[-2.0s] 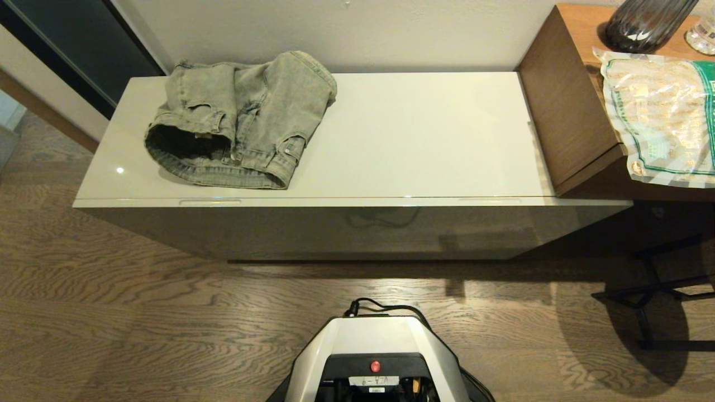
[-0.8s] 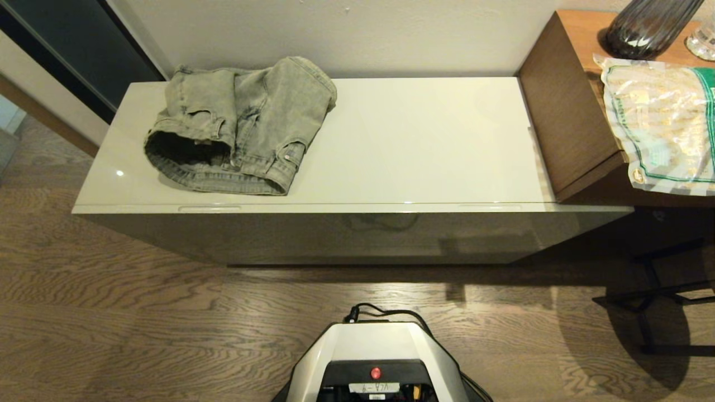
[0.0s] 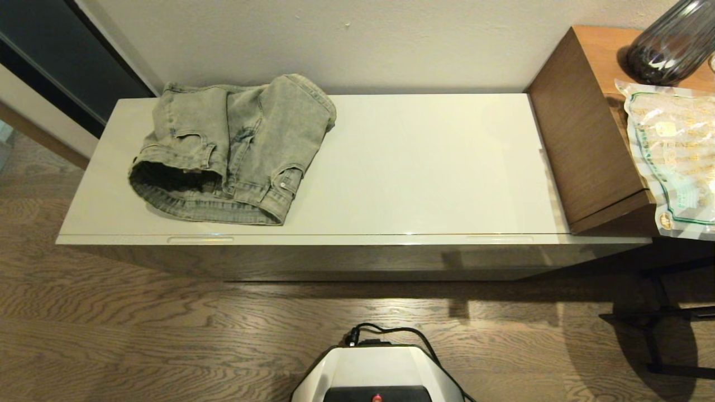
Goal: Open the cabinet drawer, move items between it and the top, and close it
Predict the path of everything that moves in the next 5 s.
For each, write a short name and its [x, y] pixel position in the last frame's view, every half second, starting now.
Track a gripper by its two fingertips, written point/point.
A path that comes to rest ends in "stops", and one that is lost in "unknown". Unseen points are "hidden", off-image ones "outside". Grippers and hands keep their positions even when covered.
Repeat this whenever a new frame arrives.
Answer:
glossy white cabinet drawer: [355, 250] [355, 250] [355, 250] [355, 250] [355, 250] [355, 250] [355, 250] [355, 250] [355, 250] [355, 259] [355, 273]
robot's left gripper: outside outside outside [137, 284]/[139, 283] [199, 247]/[201, 246] [218, 244]/[220, 243] [223, 244]/[225, 244] [221, 231]/[223, 230] [220, 250]/[222, 250] [221, 261]/[223, 261] [214, 303]/[216, 303]

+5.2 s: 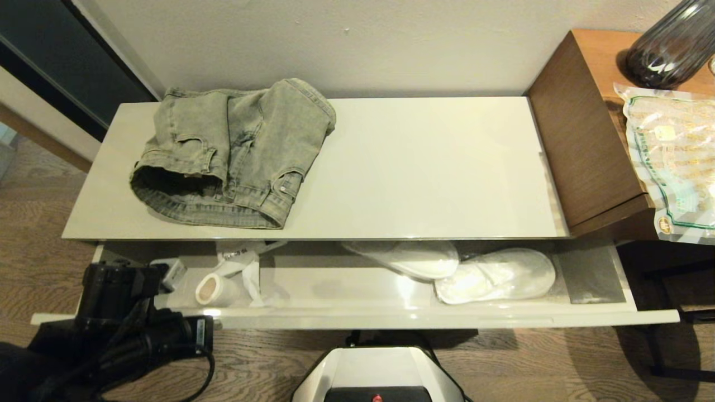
glossy white cabinet drawer: [355, 279] [355, 303] [355, 323] stops
robot's left gripper: [200, 346]/[202, 346] [146, 356]/[148, 356] [65, 394]/[68, 394] [73, 390]/[77, 390] [88, 384]/[91, 384] [95, 353]/[98, 353] [107, 266]/[110, 265] [137, 206]/[140, 206] [193, 130]/[195, 130] [196, 142]/[199, 142] [185, 154]/[217, 154]

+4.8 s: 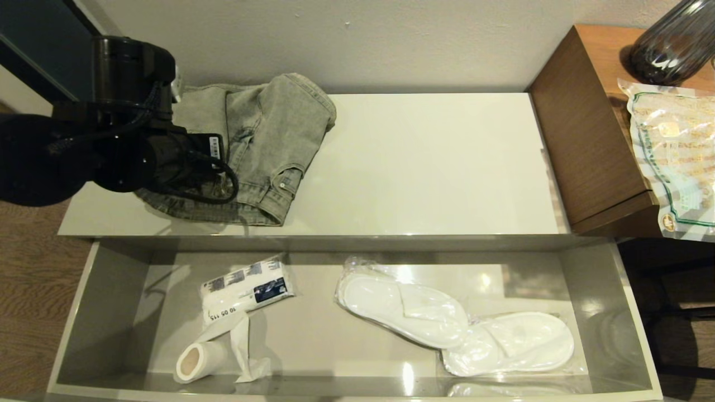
grey-green denim shorts: [232, 152] [232, 152] [232, 152] [232, 152] [232, 151] [228, 148] [226, 150] [223, 151] [216, 154] [207, 162] [199, 170]
robot's left gripper: [189, 153]/[203, 152] [196, 154]/[243, 154] [224, 155]/[277, 164] [265, 182]/[317, 194] [252, 178]/[306, 191] [229, 172]/[284, 183] [227, 191]/[278, 201] [242, 200]/[269, 205] [237, 208]/[255, 210] [200, 191]/[208, 192] [164, 194]/[173, 195]

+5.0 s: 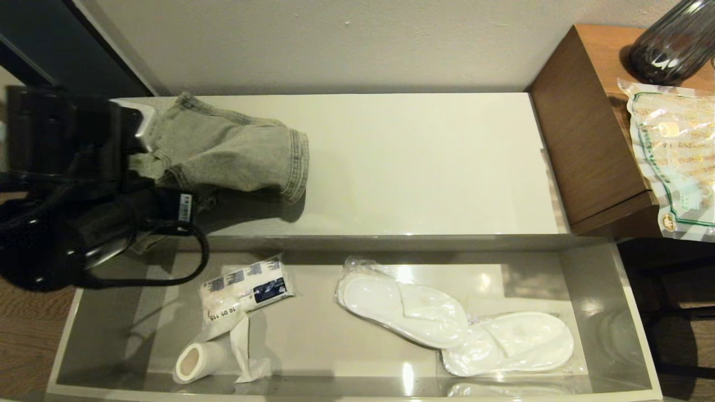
grey-green denim shorts: [199, 170] [146, 208] [125, 247] [110, 281] [107, 304] [109, 323] [124, 333] [147, 340] [175, 323] [214, 333] [233, 331]
robot's left gripper: [164, 194]/[173, 195] [35, 205]/[48, 207] outside outside outside outside outside outside/[10, 358] [78, 287]/[87, 292] [141, 348]/[148, 352] [206, 347]/[213, 349]

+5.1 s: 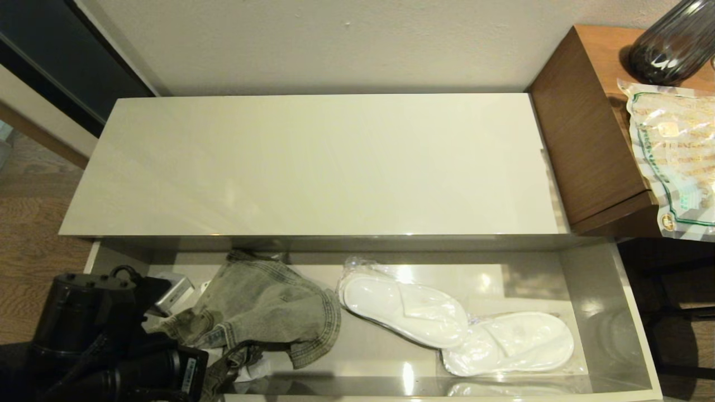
robot's left gripper: [214, 348]/[220, 350] [244, 357]/[250, 358] [252, 359]/[257, 359] [251, 333]/[258, 332] [214, 357]/[221, 356] [213, 366]/[253, 363] [207, 346]/[255, 337] [133, 327]/[137, 326] outside outside outside

